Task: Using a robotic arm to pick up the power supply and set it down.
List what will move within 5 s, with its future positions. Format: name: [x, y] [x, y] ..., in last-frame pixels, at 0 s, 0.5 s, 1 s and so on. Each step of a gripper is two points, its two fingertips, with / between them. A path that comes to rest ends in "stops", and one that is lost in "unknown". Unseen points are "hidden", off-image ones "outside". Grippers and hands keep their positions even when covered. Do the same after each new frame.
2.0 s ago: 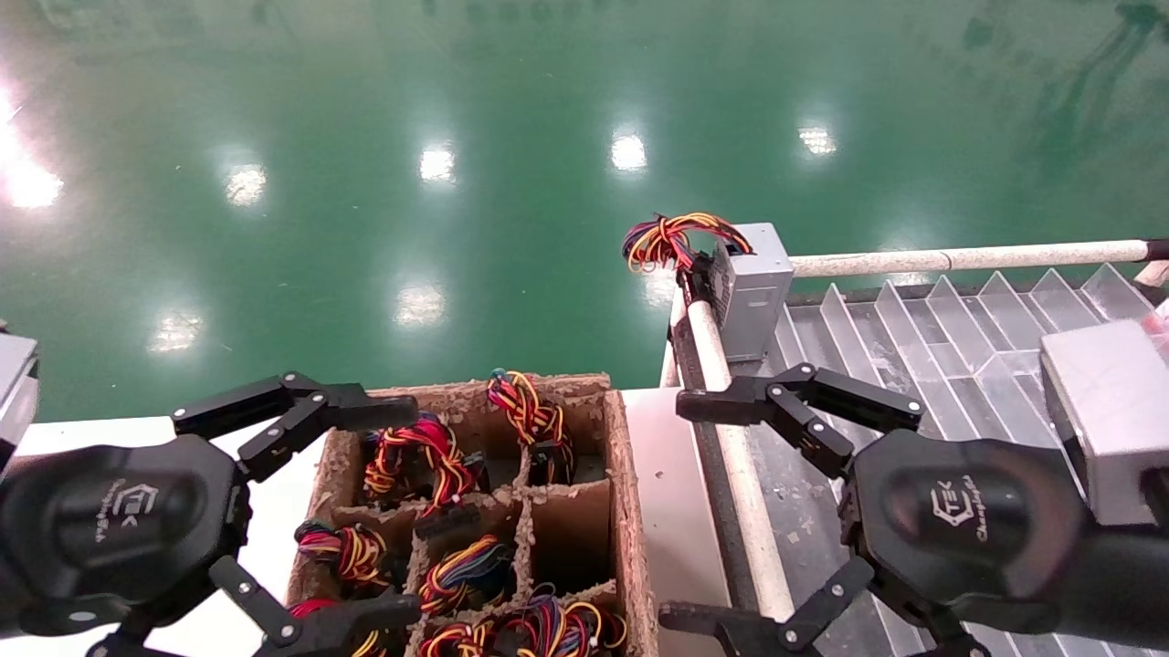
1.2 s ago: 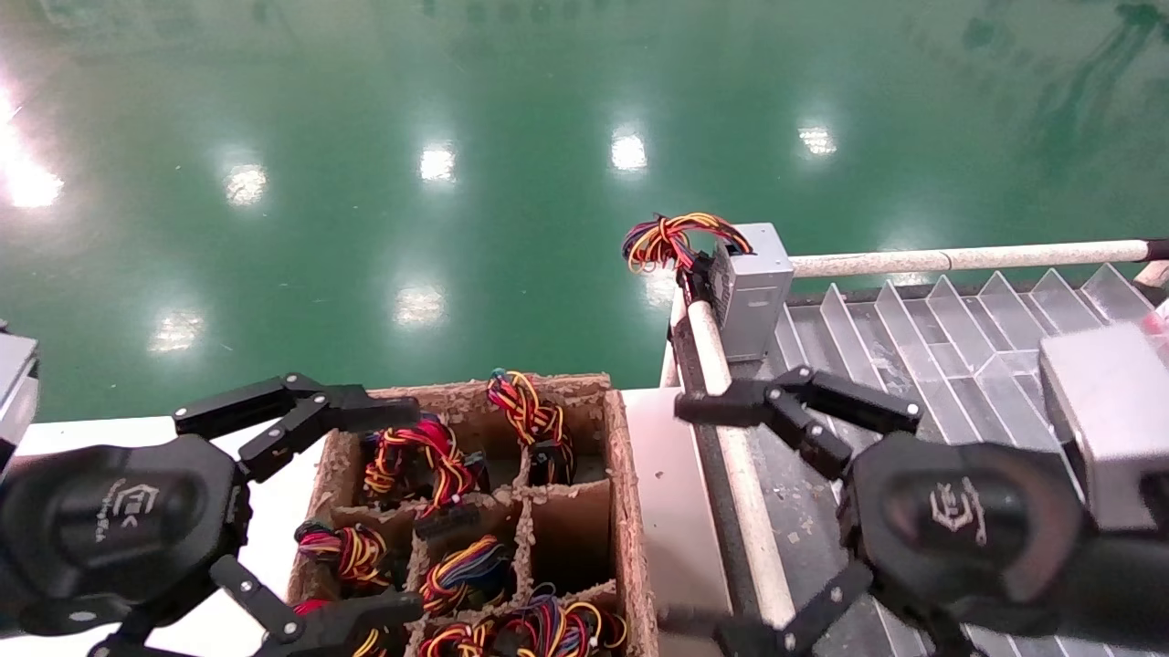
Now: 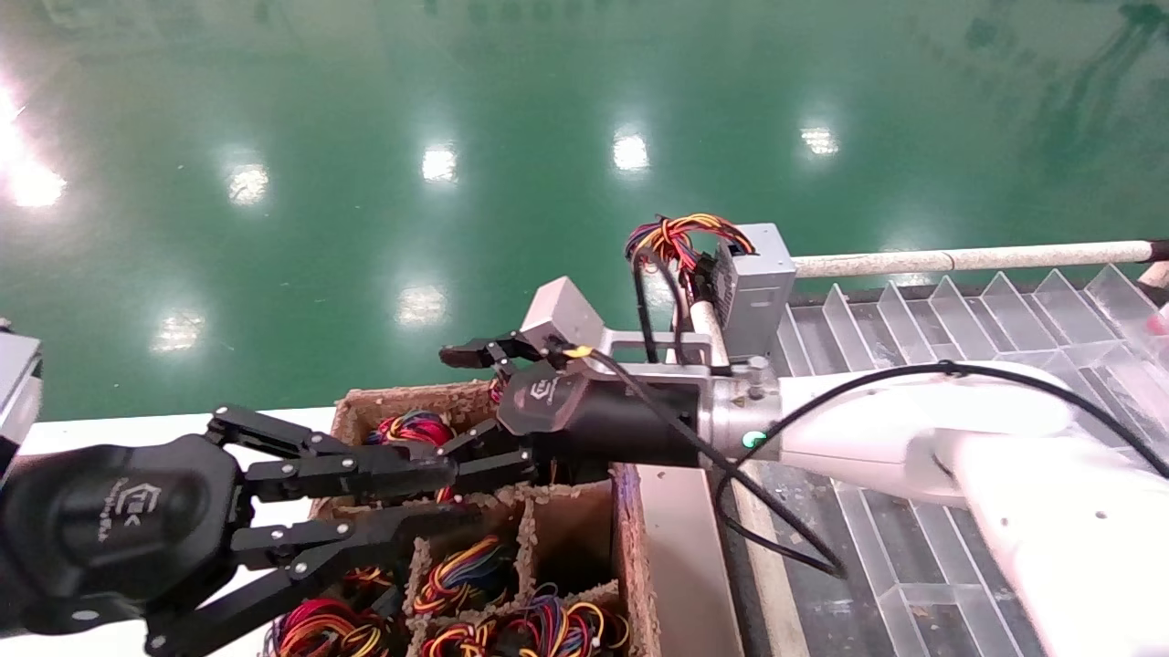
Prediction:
grey power supply with coloured cables: [453, 480] [453, 480] [453, 480] [454, 479] [457, 460] [463, 391] [473, 283] [630, 177] [807, 294] [797, 311] [796, 316]
robot's right gripper: [421, 444]/[458, 367] [396, 479]/[429, 402] [404, 475]/[427, 422] [429, 443]/[440, 423] [407, 409]/[415, 393] [415, 274]/[424, 260] [447, 28]/[458, 15] outside [816, 106]/[825, 94] [819, 154]/[827, 144] [828, 156]/[837, 147]

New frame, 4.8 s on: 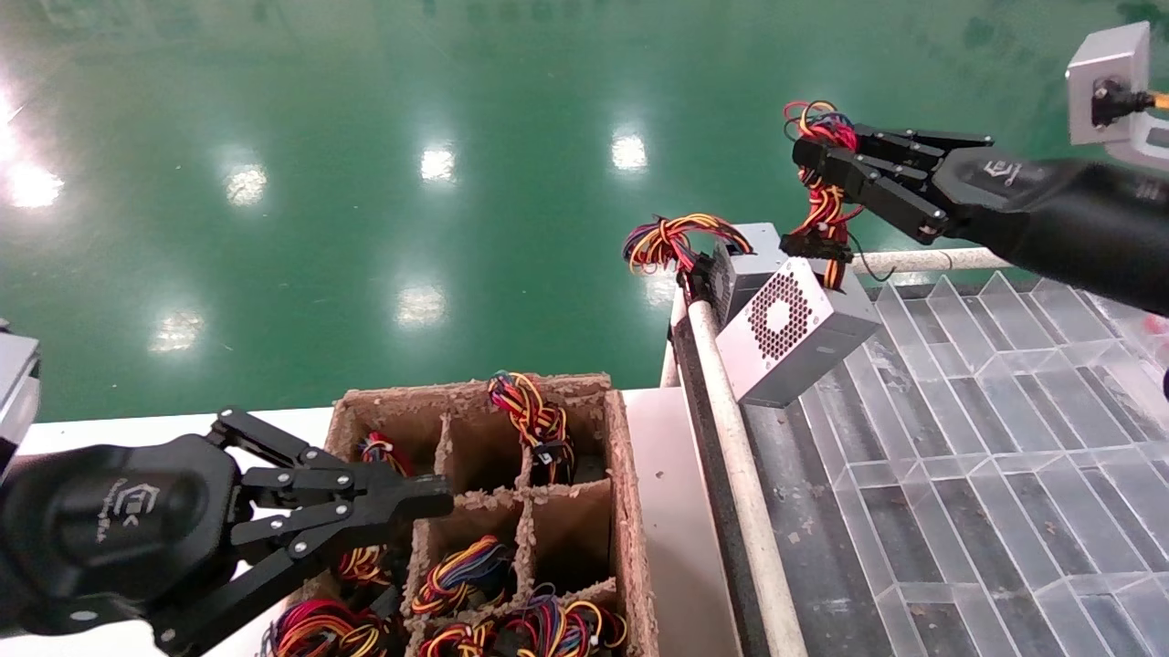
grey power supply with coloured cables: [798, 310] [792, 324] [781, 332] [767, 334] [753, 345] stops
robot's left gripper: [421, 506]/[420, 498] [421, 506]/[420, 498] [421, 506]/[420, 498] [421, 506]/[420, 498] [421, 506]/[420, 498] [421, 506]/[420, 498] [421, 509]/[420, 494] [417, 534]/[415, 472] [401, 576]/[399, 442] [388, 597]/[387, 430] [386, 599]/[386, 429]
robot's right gripper: [820, 157]/[829, 148] [830, 164]/[838, 155] [776, 194]/[784, 186] [749, 202]/[757, 193] [735, 197]/[753, 175] [723, 227]/[754, 179] [720, 287]/[753, 216] [717, 373]/[741, 278] [710, 523]/[720, 385] [707, 619]/[709, 450] [708, 601]/[711, 437]

